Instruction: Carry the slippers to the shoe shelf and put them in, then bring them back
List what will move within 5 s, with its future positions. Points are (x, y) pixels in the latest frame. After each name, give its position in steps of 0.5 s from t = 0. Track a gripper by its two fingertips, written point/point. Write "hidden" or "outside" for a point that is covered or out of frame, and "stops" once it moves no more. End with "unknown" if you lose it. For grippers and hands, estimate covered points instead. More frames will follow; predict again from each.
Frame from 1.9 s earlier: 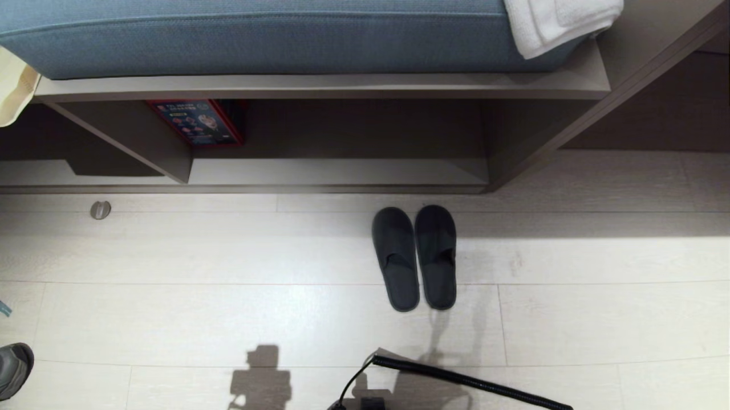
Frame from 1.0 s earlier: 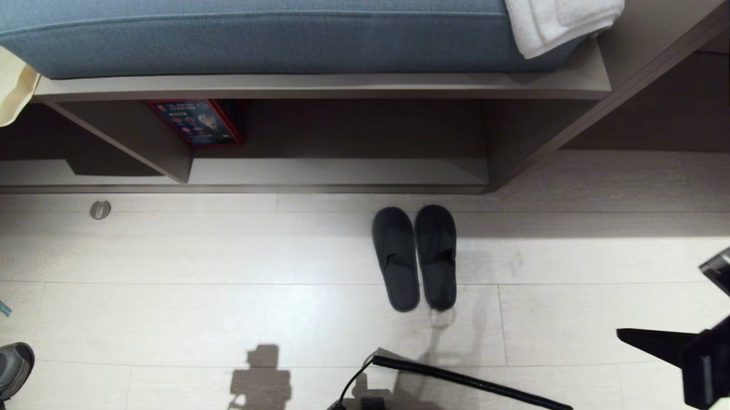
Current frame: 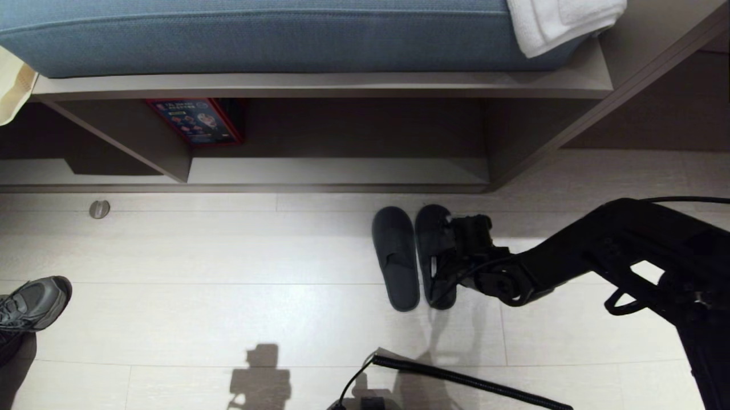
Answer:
robot's right gripper: (438, 258)/(440, 258) (417, 253)/(425, 253) (402, 263)/(430, 262) (397, 254)/(432, 254) (397, 256)/(435, 255) (399, 260)/(439, 258) (397, 257)/(435, 256) (397, 247)/(436, 246) (397, 238)/(429, 235) (414, 241)/(415, 241) (415, 243)/(416, 243)

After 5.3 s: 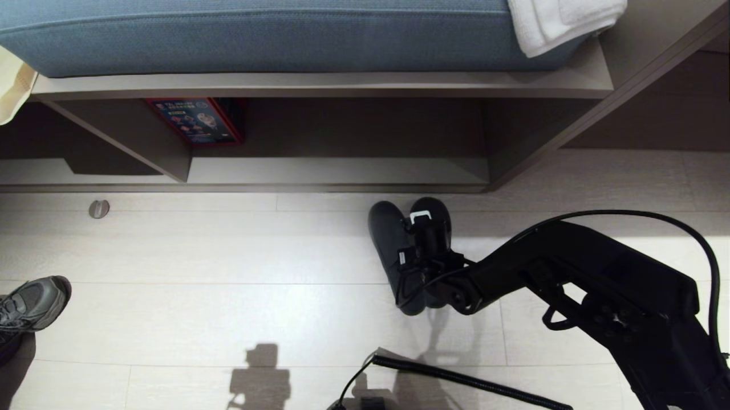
black slipper: (396, 256) (400, 242) (402, 236) (404, 231) (405, 224) (406, 216) (404, 206) (400, 199) stops
black slipper: (432, 251) (439, 236) (441, 229) (442, 223) (444, 216) (445, 208) (443, 198) (440, 191) stops
robot's right gripper: (415, 243)/(416, 243) (420, 229)/(421, 229) (423, 212)/(425, 211) (424, 209)/(426, 208) (424, 208)/(426, 208) (428, 202)/(429, 202) (425, 191)/(427, 190) (421, 183)/(422, 183) stops

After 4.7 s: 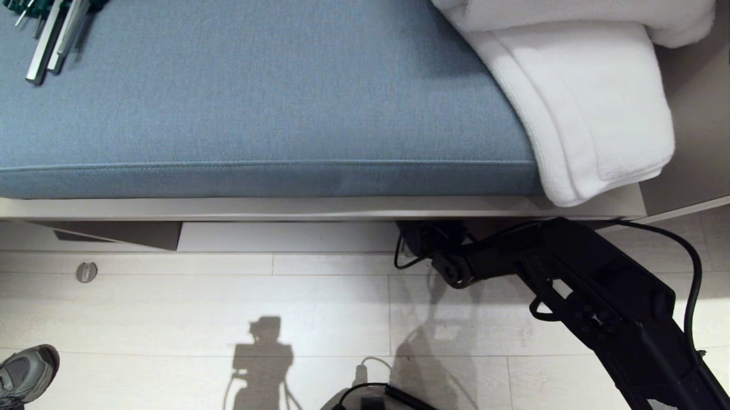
robot's right gripper: (423, 184)/(424, 184) (419, 184)/(429, 182) (409, 184)/(440, 179) (407, 181)/(446, 177) (407, 189)/(450, 186) (411, 201)/(455, 194) (417, 205)/(463, 197) (424, 217)/(474, 206) (426, 243)/(477, 229) (421, 268)/(469, 248) (444, 286)/(478, 268)

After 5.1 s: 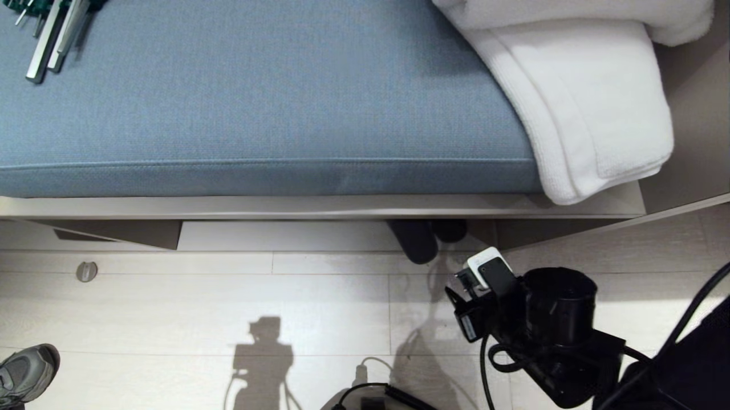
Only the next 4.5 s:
robot's right gripper: (449, 285)/(480, 269) (504, 284)/(506, 283) (583, 259)/(585, 258) (713, 220)/(716, 219) outside outside outside outside outside outside

